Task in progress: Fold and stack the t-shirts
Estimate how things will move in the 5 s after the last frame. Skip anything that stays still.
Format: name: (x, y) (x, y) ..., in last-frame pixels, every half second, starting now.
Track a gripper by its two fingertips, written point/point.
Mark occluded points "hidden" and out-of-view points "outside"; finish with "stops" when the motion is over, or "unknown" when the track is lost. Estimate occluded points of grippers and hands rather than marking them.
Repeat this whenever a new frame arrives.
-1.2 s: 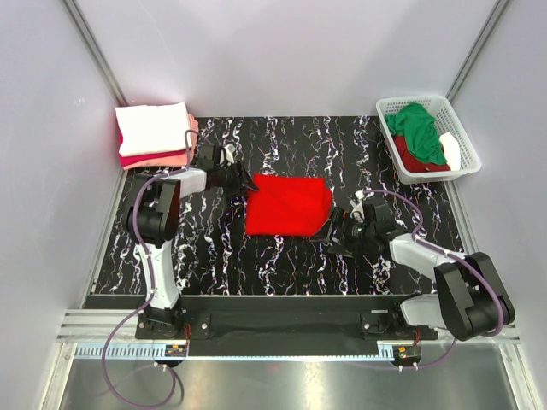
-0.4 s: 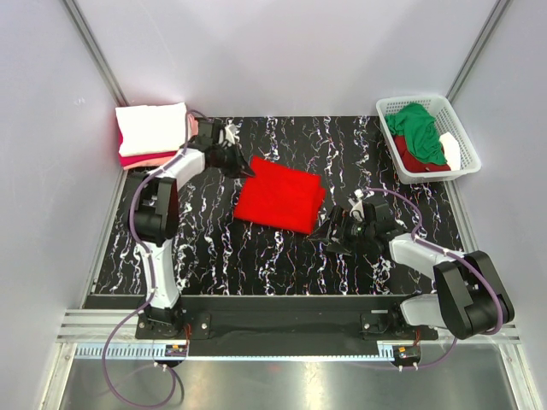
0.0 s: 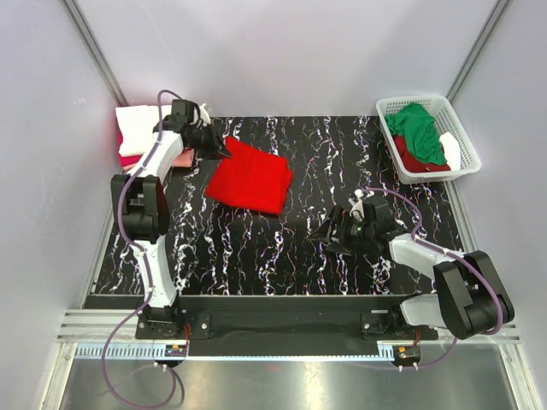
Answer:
folded bright red t-shirt: (250, 177) (232, 169) (196, 143) (187, 114) (172, 107) (167, 113) (164, 125) (160, 134) stops
robot's left gripper: (230, 156)/(230, 156) (220, 145)/(220, 145) (187, 116)/(187, 116) (175, 88)/(175, 88) (159, 76)/(159, 76) (148, 84)/(149, 83) (129, 88)/(133, 86) (110, 92)/(139, 84) (128, 100)/(161, 93) (103, 141)/(141, 137) (46, 132)/(79, 119)

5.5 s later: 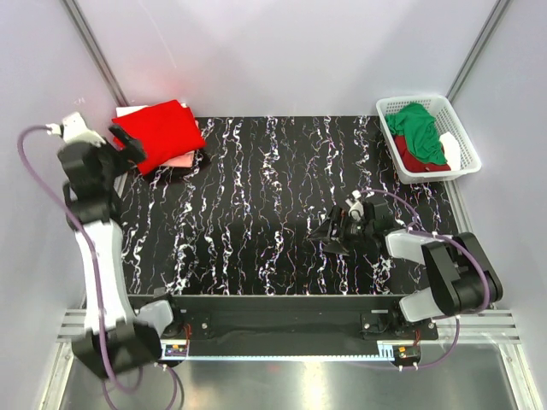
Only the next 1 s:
robot's left gripper: (107, 156)/(136, 141) (151, 192)/(179, 181) (159, 207)/(187, 197)
robot's right gripper: (308, 237)/(323, 248) (311, 203)/(334, 208) (318, 232)/(340, 239)

